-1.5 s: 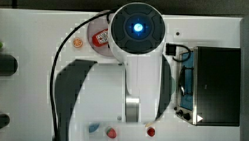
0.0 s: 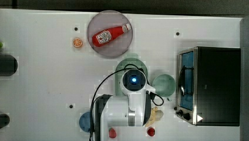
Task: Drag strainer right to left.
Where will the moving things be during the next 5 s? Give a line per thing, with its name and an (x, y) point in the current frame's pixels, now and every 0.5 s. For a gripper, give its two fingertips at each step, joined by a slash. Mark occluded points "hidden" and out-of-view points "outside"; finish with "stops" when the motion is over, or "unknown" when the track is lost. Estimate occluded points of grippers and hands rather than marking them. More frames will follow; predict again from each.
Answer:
green oval strainer: (131, 81) (131, 81) (127, 81) (123, 80) (108, 80) (93, 81) (76, 81) (67, 81) (61, 80) (57, 80) (53, 82)
robot gripper: (132, 79)/(130, 88) (130, 81)/(128, 86) (124, 82)/(121, 86) (117, 82)/(114, 86) (102, 82)/(99, 86) (86, 81)/(84, 86) (71, 81)/(69, 85) (61, 80)/(59, 85) (54, 79)/(52, 84) (51, 79)/(48, 84) (47, 80)/(45, 84)

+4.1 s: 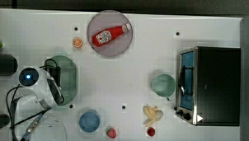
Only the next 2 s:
green oval strainer: (60, 79) (56, 81) (53, 82) stops
robot gripper: (53, 79)/(51, 83) (50, 79)/(48, 84) (49, 78)/(47, 83) (74, 53)/(71, 60) outside

